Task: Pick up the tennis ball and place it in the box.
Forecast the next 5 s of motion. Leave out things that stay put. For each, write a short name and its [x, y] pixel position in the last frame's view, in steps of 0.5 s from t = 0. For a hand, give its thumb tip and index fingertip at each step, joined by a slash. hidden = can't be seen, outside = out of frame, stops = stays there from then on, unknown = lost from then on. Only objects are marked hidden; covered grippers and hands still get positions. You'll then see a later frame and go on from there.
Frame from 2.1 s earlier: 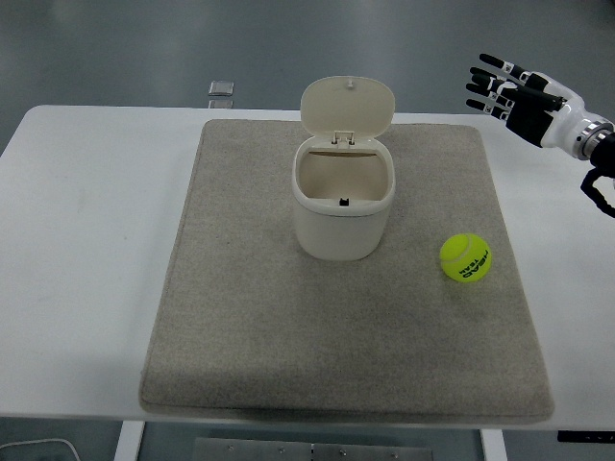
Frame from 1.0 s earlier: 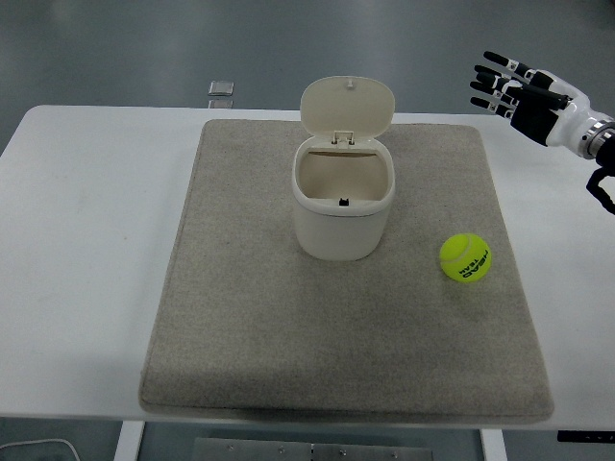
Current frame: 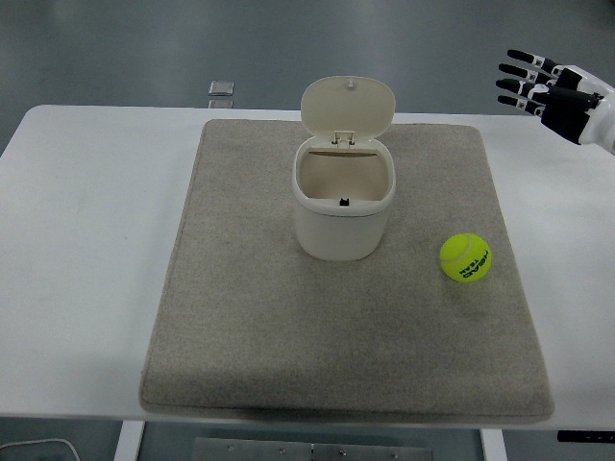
yellow tennis ball: [465, 257] [465, 257] [465, 257] [465, 257] [465, 257] [465, 257] [465, 257] [465, 258] [466, 260] [466, 259] [461, 240]
black and white robot hand: [505, 85]/[508, 53] [500, 114]/[497, 70] [504, 166]/[486, 102] [493, 232]/[462, 170] [486, 263]/[449, 203] [478, 280]/[441, 221] [477, 283]/[441, 226] [474, 283]/[440, 231] [471, 287]/[437, 239] [467, 286]/[436, 245] [461, 266]/[431, 226]

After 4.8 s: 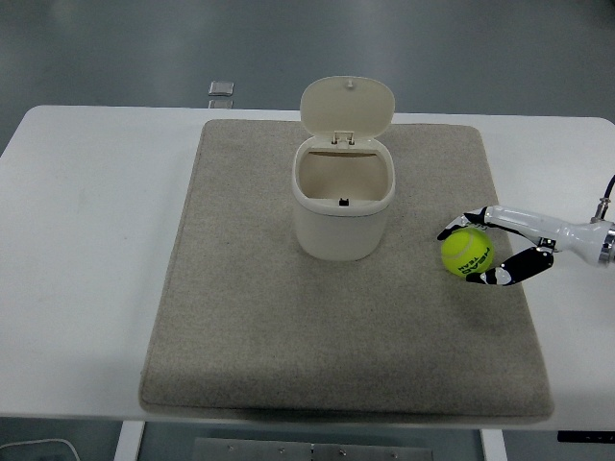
yellow tennis ball: [467, 253] [451, 221] [438, 179] [384, 172] [349, 166] [348, 167] [351, 169] [355, 190] hidden hidden hidden
black and white robot hand: [467, 278]/[438, 238] [452, 249]/[420, 207] [442, 210]/[404, 165] [389, 203]/[349, 155] [352, 197]/[314, 148] [348, 196]/[316, 149] [351, 199]/[318, 150] [357, 203]/[320, 145] [387, 202]/[346, 134] [437, 169]/[410, 101] [467, 132]/[465, 84]

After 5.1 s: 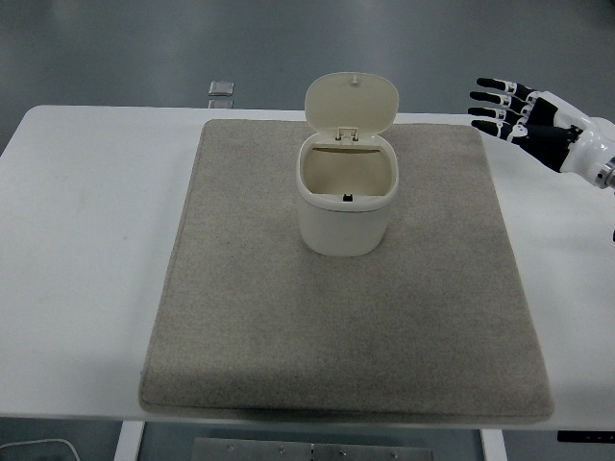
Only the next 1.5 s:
black and white robot hand: [473, 124]/[478, 82] [494, 125]/[471, 79] [491, 125]/[467, 76] [483, 126]/[458, 76]

